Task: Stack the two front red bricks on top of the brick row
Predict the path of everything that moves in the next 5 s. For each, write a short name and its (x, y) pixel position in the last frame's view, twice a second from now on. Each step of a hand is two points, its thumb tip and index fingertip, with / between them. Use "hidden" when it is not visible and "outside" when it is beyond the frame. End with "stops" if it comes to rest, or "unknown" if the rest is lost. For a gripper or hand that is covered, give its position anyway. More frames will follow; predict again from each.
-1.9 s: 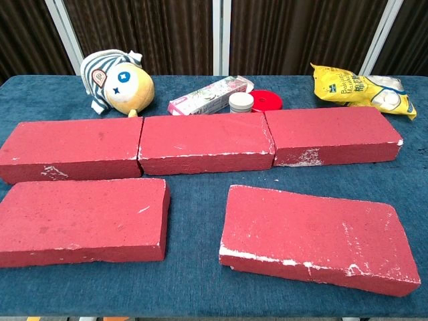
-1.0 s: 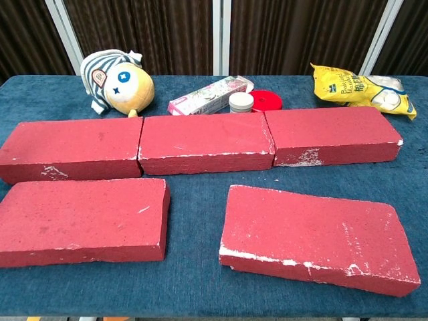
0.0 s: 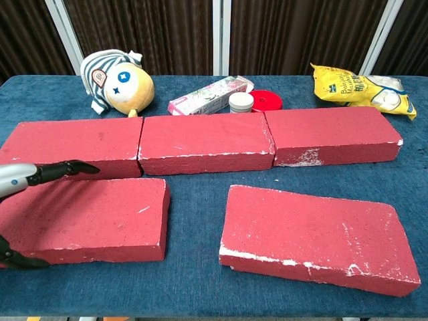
red brick: (81, 221) (81, 221) (81, 221) (81, 222) (79, 212) (88, 165) (106, 127) (121, 126) (123, 127) stops
left robot hand: (49, 264)/(99, 171) (51, 262)/(103, 175) (55, 260)/(104, 176) (57, 262)/(105, 179) (55, 253)/(101, 167) (68, 200)/(109, 127) (91, 152)/(126, 94) (107, 148)/(140, 95) (109, 150)/(142, 97) (112, 148)/(143, 96) (112, 147)/(142, 95)

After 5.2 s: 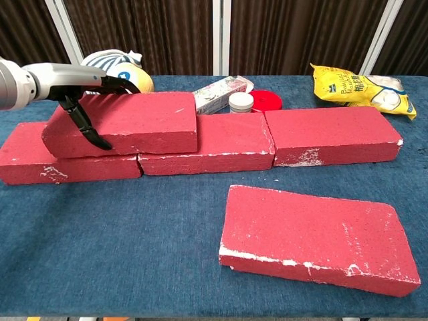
left robot hand: (112, 147)/(141, 94) (114, 148)/(142, 94) (113, 150)/(140, 96) (113, 152)/(141, 98) (115, 153)/(142, 98) (114, 153)/(142, 98) (115, 153)/(143, 98) (114, 154)/(144, 98) (114, 154)/(144, 97) (115, 150)/(144, 92) (117, 143)/(147, 84)

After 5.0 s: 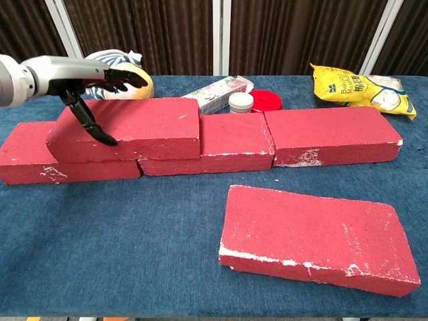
red brick with chipped white edge: (316, 239) (316, 239) (316, 239) (316, 239) (315, 238) (315, 238) (318, 231) (340, 183) (363, 95) (345, 80) (319, 101)
left robot hand: (117, 143)/(147, 84) (41, 92)/(65, 12) outside outside outside outside outside outside outside outside outside
right robot hand: outside outside outside (384, 277)/(338, 169) (347, 283)/(309, 182) (329, 280)/(299, 184) (325, 271)/(299, 173) (351, 223)/(322, 123) (391, 130)/(350, 39) (369, 104)/(323, 31) (337, 122)/(296, 57)

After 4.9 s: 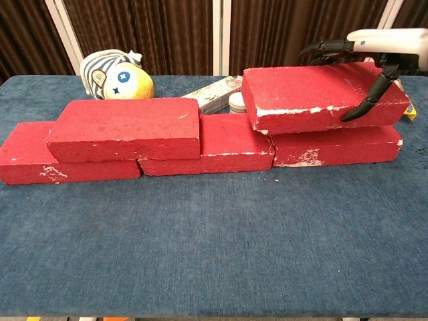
red brick with chipped white edge: (324, 98) (302, 110) (290, 115) (282, 116) (276, 122) (273, 123) (269, 122) stops
right robot hand: (342, 120)/(300, 54) (320, 130)/(277, 70) (307, 134)/(265, 74) (296, 135)/(258, 76) (290, 140)/(253, 82) (286, 142)/(250, 84) (282, 142)/(247, 83) (281, 142)/(246, 83) (282, 143)/(246, 85) (288, 147)/(250, 89) (303, 110)/(264, 45)

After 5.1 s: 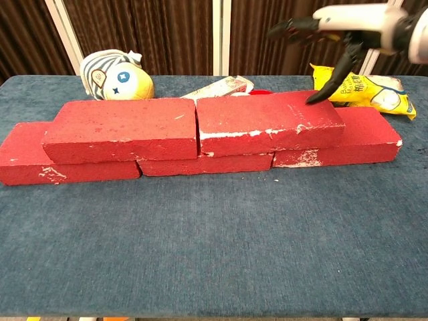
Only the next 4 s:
right robot hand: (306, 102)/(267, 35) (347, 97)/(320, 35) (348, 116)/(323, 60) (341, 120)/(312, 67) (338, 121)/(307, 68) (335, 120)/(307, 67) (343, 107)/(316, 48) (356, 90)/(327, 23) outside

